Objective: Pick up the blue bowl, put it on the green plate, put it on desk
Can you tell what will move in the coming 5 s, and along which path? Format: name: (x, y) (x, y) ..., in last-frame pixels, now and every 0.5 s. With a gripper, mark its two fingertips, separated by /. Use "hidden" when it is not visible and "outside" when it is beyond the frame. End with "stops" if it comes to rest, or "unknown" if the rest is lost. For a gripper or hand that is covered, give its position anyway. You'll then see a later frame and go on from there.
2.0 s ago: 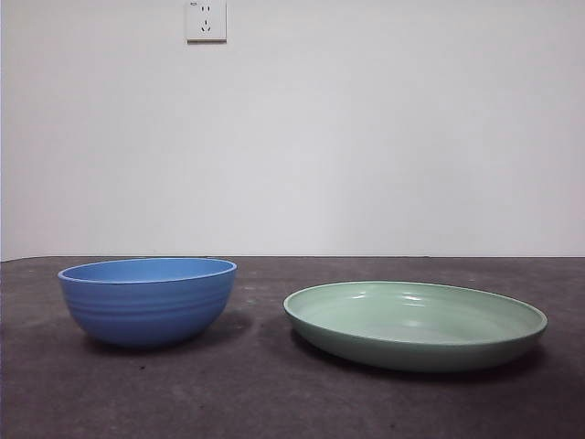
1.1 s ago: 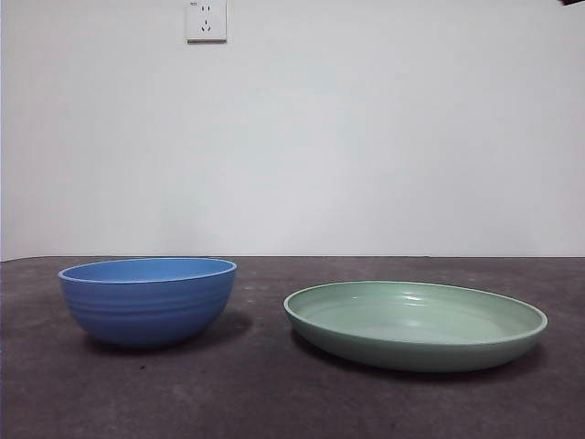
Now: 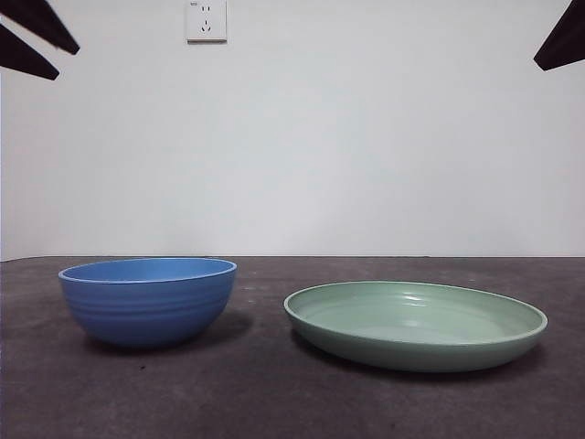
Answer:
blue bowl: (147, 302) (147, 302) (147, 302) (147, 302) (147, 302) (147, 302) (147, 302) (158, 263) (214, 198) (262, 183) (316, 231)
left gripper: (57, 77)/(77, 51) (45, 99)/(105, 22) (22, 146)/(96, 67) (0, 240)/(91, 184) (30, 310)/(123, 265) (61, 299)/(129, 272) (74, 304)/(110, 289) (92, 265)/(108, 256) (150, 195)/(163, 188) (198, 176)/(211, 170) (249, 223)/(261, 218)
right gripper: (536, 59)/(543, 69) (505, 19)/(569, 105) (504, 18)/(569, 104) (504, 18)/(569, 104) (504, 18)/(569, 104) (504, 18)/(569, 104) (504, 18)/(569, 104) (504, 16)/(570, 102) outside outside outside

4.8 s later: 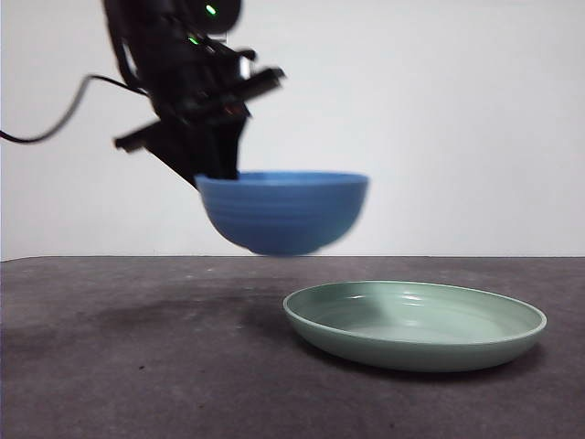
blue bowl: (282, 212) (373, 264) (407, 290) (408, 296) stops
left gripper: (218, 203)/(230, 198) (302, 257)/(315, 252) (332, 283)/(345, 279) (325, 262)/(379, 251) (263, 162)/(344, 134) (162, 23)/(240, 16) outside outside outside outside outside
right gripper: outside outside outside outside outside outside outside (566, 86)/(583, 128) (543, 183)/(583, 214) (511, 273)/(583, 300) (503, 312)/(540, 317)

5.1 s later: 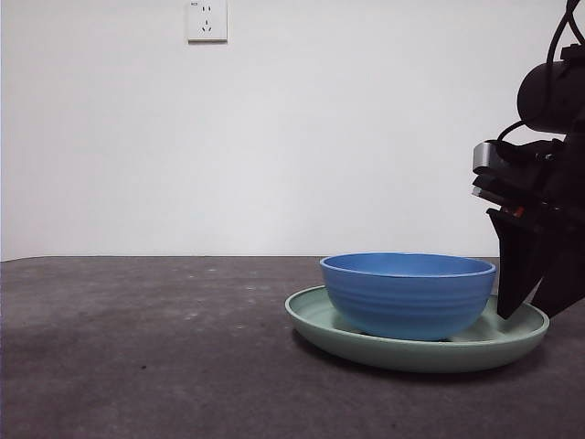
blue bowl: (409, 296) (404, 298) (368, 272) (297, 290) (254, 300) stops
green plate: (417, 327) (413, 328) (380, 304) (301, 322) (254, 333) stops
right gripper: (503, 316)/(534, 318) (505, 330)/(518, 332) (466, 284)/(479, 288) (397, 305)/(412, 307) (361, 278)/(401, 287) (368, 225)/(441, 242) outside outside outside outside outside

